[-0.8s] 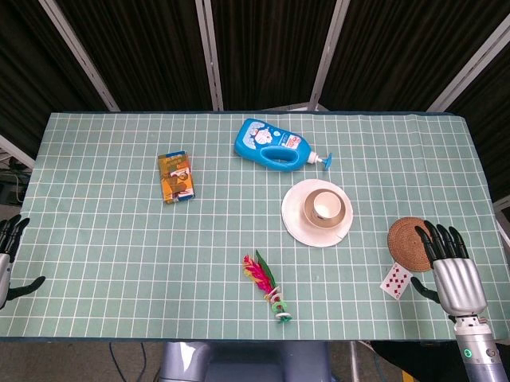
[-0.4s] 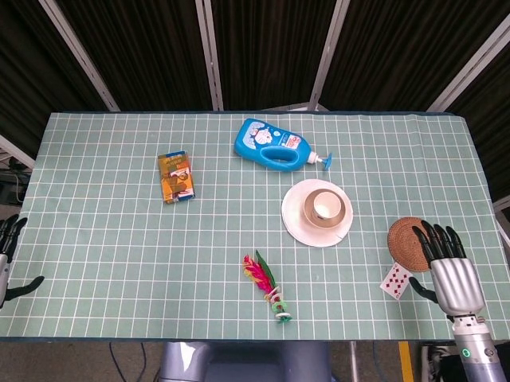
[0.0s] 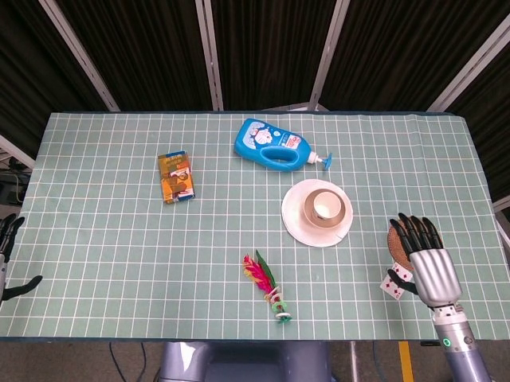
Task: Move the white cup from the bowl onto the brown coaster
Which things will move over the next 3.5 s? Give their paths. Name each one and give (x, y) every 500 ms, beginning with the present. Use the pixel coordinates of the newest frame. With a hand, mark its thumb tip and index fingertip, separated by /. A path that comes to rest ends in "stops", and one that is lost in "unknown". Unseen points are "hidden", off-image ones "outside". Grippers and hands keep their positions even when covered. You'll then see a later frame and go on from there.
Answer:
white cup: (326, 206) (326, 206) (326, 206) (327, 207) (334, 202) (370, 210) (413, 226) (413, 235)
right robot hand: (389, 271)/(390, 220) (341, 238)/(339, 215) (334, 228)/(333, 213) (330, 223)/(331, 215) (336, 217)/(336, 213) (372, 224)/(372, 220) (414, 240)/(415, 236) (414, 247)/(414, 244)

